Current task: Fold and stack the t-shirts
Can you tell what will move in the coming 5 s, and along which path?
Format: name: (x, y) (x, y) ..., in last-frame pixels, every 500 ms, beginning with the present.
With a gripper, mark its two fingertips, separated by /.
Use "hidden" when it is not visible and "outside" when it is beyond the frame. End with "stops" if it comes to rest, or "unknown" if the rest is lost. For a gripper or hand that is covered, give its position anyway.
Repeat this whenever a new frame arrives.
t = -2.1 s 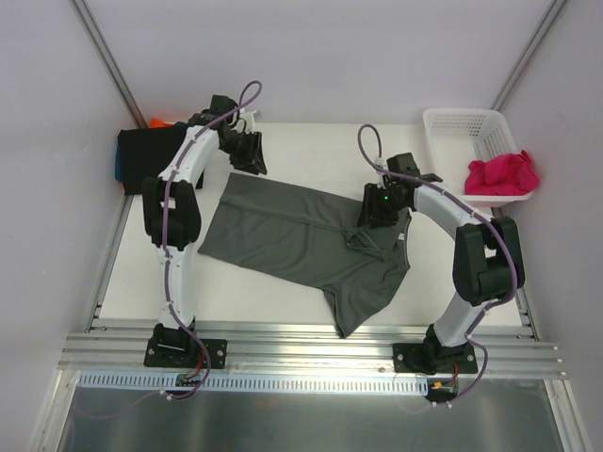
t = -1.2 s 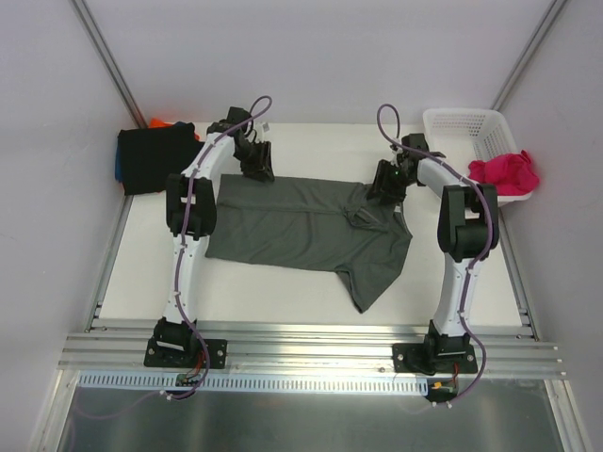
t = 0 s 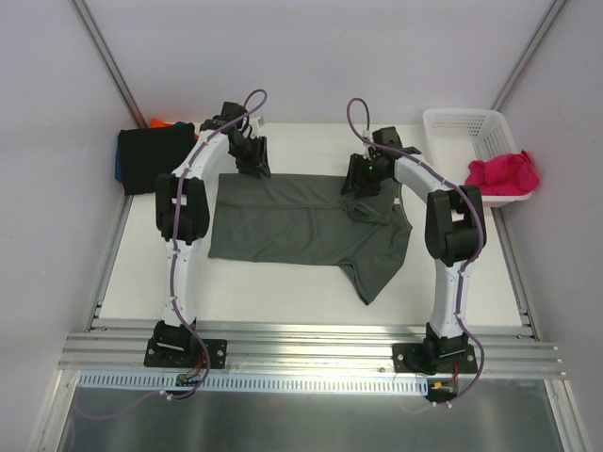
robot's left gripper: (260, 176)/(269, 175) (249, 165)/(258, 163) (250, 161)/(259, 159) (249, 166)/(258, 164) (250, 160)/(259, 158) (250, 163)/(259, 160) (249, 163)/(258, 161) stops
robot's right gripper: (342, 193)/(355, 196) (315, 210)/(329, 210) (341, 195)/(355, 197) (346, 202)/(359, 204) (331, 225)/(345, 225) (346, 202)/(358, 203) (348, 203)/(357, 203) (355, 204)/(365, 205) (349, 206)/(351, 206) (336, 216)/(338, 216) (345, 205)/(357, 206)

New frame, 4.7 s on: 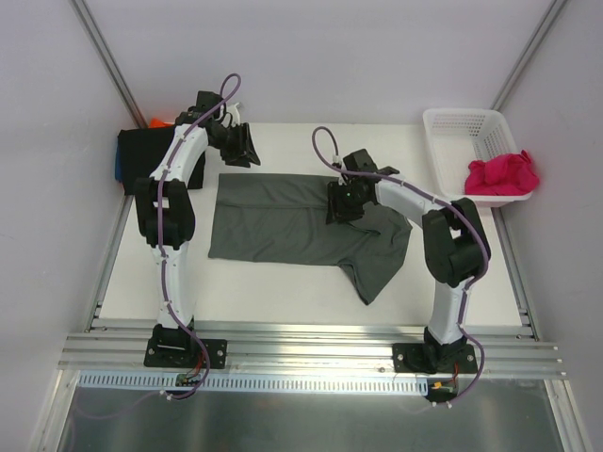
robot's left gripper: (251, 165)/(260, 163) (253, 180)/(262, 177) (253, 196)/(262, 192) (244, 229)/(254, 225) (227, 242)/(238, 240) (218, 252)/(229, 251) (213, 250)/(225, 249) (215, 247)/(227, 245) (216, 247)/(227, 245) (216, 250)/(228, 247) (212, 252)/(224, 249)
robot's right gripper: (328, 222)/(339, 222) (356, 196)/(374, 198) (363, 204)/(382, 209) (373, 240)/(389, 243) (379, 281)/(391, 282) (373, 294)/(384, 293) (362, 294)/(373, 292) (360, 297)/(370, 295) (362, 297)/(369, 296) (366, 298)/(367, 297) (366, 289)/(366, 289)

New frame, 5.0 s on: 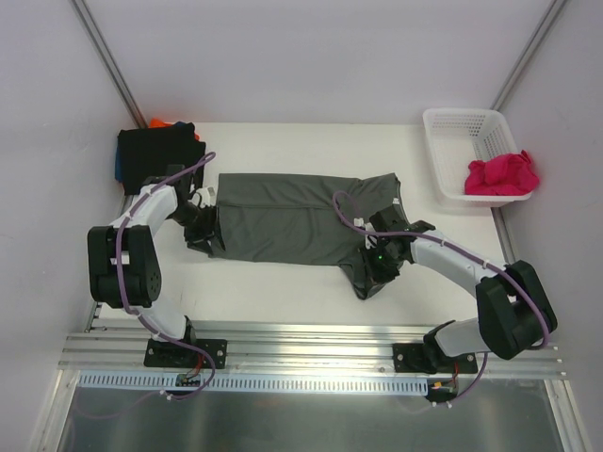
dark grey t-shirt: (314, 224) (314, 224) (314, 224) (314, 223) (314, 220) (313, 216) (313, 213) (312, 210) (311, 206) stops
robot's left gripper: (212, 252)/(223, 249) (206, 256)/(216, 252) (210, 255)/(217, 252) (214, 253)/(215, 253) (213, 233)/(214, 233) (214, 224)/(215, 223) (216, 210)/(216, 210) (218, 203)/(219, 203) (220, 201)/(220, 200) stops
robot's right gripper: (366, 289)/(366, 289) (368, 288)/(368, 288) (369, 285)/(369, 285) (373, 280)/(373, 280) (380, 262)/(380, 262) (384, 231)/(384, 231) (388, 217)/(388, 217) (387, 203)/(387, 203) (383, 183)/(383, 183) (377, 180)/(377, 180) (370, 179)/(370, 179)

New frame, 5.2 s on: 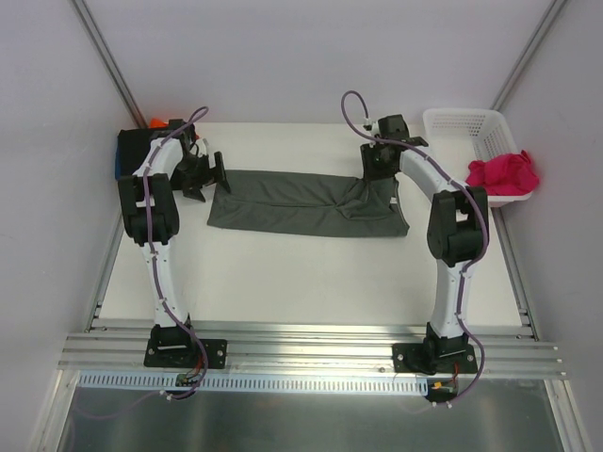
robot's left gripper: (205, 200)/(229, 191) (205, 197)/(231, 186) (231, 208)/(256, 199) (235, 215)/(259, 204) stops
robot's right gripper: (365, 180)/(374, 178) (366, 178)/(384, 175) (349, 203)/(359, 202) (349, 188)/(359, 187) (350, 196)/(358, 196) (352, 209)/(353, 209) (347, 193)/(348, 193) (349, 205)/(357, 205) (353, 206)/(353, 206) (351, 197)/(351, 197) (350, 208)/(357, 208)

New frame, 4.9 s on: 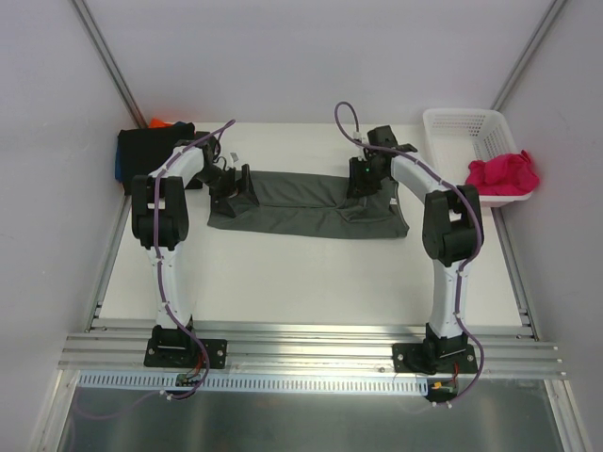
robot's right gripper: (348, 197)/(355, 197) (353, 213)/(354, 213) (350, 194)/(350, 194) (350, 194)/(356, 194) (347, 201)/(353, 201) (346, 204)/(346, 204) (354, 199)/(354, 199) (345, 198)/(345, 198) (337, 191)/(337, 191) (351, 193)/(354, 193) (348, 192)/(360, 190)

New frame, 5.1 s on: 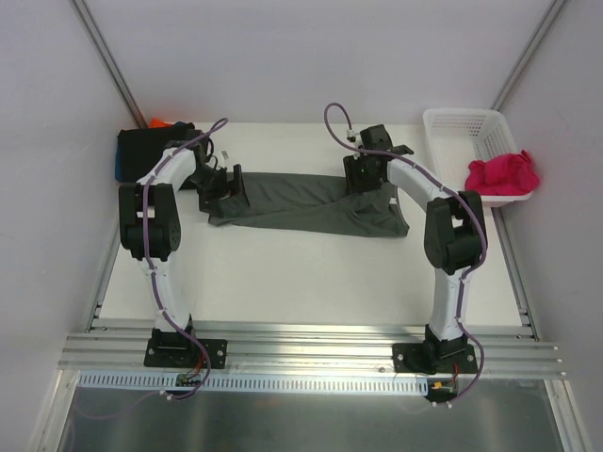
robot's left gripper: (223, 215)/(249, 206) (213, 206)/(238, 197) (219, 209)/(239, 201) (229, 206)/(230, 205) (218, 207)/(219, 207) (217, 210)/(218, 209) stops
robot's right gripper: (349, 193)/(360, 191) (349, 197)/(359, 196) (350, 197)/(358, 196) (350, 198)/(359, 197) (362, 197)/(362, 197) (359, 207)/(371, 204) (349, 193)/(360, 191) (346, 196)/(355, 194) (344, 195)/(354, 194) stops

